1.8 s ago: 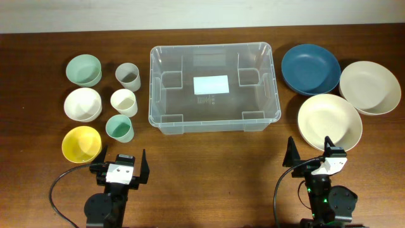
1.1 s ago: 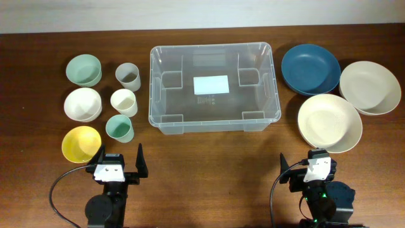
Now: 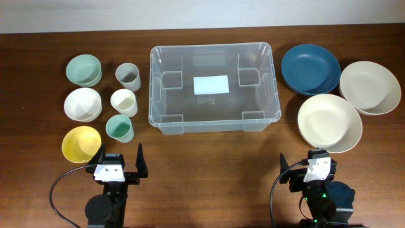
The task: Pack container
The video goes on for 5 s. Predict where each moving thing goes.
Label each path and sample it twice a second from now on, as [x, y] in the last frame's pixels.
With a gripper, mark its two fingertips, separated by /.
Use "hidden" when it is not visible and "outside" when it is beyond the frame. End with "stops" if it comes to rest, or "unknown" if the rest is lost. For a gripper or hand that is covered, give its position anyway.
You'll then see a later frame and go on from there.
robot's right gripper: [282, 154]/[314, 150] [282, 154]/[314, 150] [282, 154]/[314, 150] [282, 154]/[314, 150] [282, 154]/[314, 150] [282, 154]/[314, 150] [281, 154]/[314, 150] [279, 143]/[314, 133] [295, 117]/[334, 111] [313, 95]/[346, 105] [362, 125]/[376, 156]

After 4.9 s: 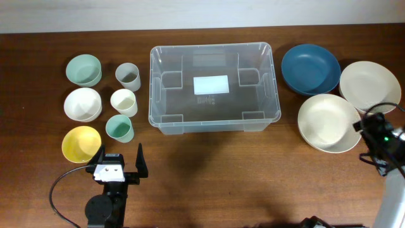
robot's right gripper: [361, 123]/[378, 154] [348, 127]/[360, 154] [348, 138]/[359, 166] [346, 135]/[356, 160] [345, 133]/[357, 159] [345, 133]/[356, 158] [343, 133]/[355, 158] [345, 137]/[353, 154] [343, 140]/[347, 147] [344, 144]/[345, 145] [344, 146]/[344, 146]

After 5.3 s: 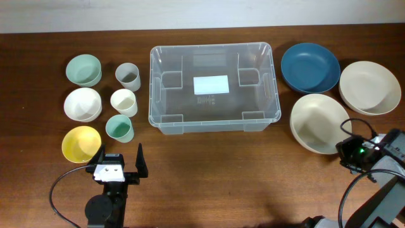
large cream bowl: [321, 124] [301, 98] [281, 72] [261, 59] [240, 66] [224, 72] [225, 75] [225, 74] [224, 74] [221, 75] [215, 77]
robot's right gripper: [339, 146]/[339, 146] [365, 121]/[365, 121] [331, 74]/[331, 74] [273, 65]/[273, 65] [257, 71]/[257, 71] [252, 78]/[252, 78] [252, 80]/[252, 80] [252, 79]/[252, 79] [251, 80]/[251, 80] [249, 79]/[249, 79] [243, 81]/[243, 81]

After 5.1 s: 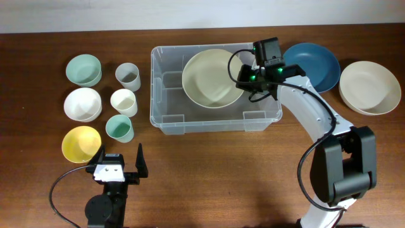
large cream bowl: [213, 78] [204, 79] [198, 80] [197, 80] [196, 81] [195, 83] [194, 89] stops
robot's right gripper: [241, 81]/[241, 81] [238, 81]/[238, 81] [226, 80]/[227, 80] [226, 81]/[226, 81] [224, 82]/[224, 82] [222, 84]/[222, 84] [220, 85]/[223, 86] [219, 84]/[224, 86] [222, 83]/[228, 85] stops

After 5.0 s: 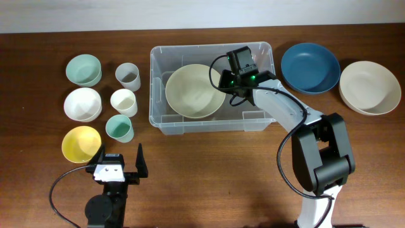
robot's right gripper: [223, 82]/[230, 84] [221, 83]/[228, 85] [220, 84]/[226, 85] [219, 85]/[222, 86] [219, 85]/[222, 86] [216, 85]/[219, 85] [212, 83]/[225, 86] [255, 35]/[279, 44] [322, 57]/[337, 80] [311, 70]/[318, 95] [308, 77]/[313, 101]

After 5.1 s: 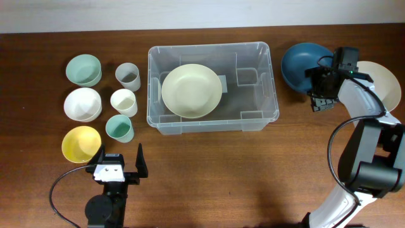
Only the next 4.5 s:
large blue bowl: [310, 68] [309, 68] [308, 67] [300, 64] [267, 51] [234, 38] [206, 43] [187, 74] [190, 81] [191, 87]
robot's right gripper: [307, 78]/[312, 102] [310, 76]/[314, 100] [308, 85]/[311, 98] [309, 89]/[309, 89] [307, 62]/[307, 62] [289, 25]/[289, 25] [226, 65]/[226, 65] [217, 78]/[218, 78] [217, 79]/[217, 79] [217, 82]/[218, 83]

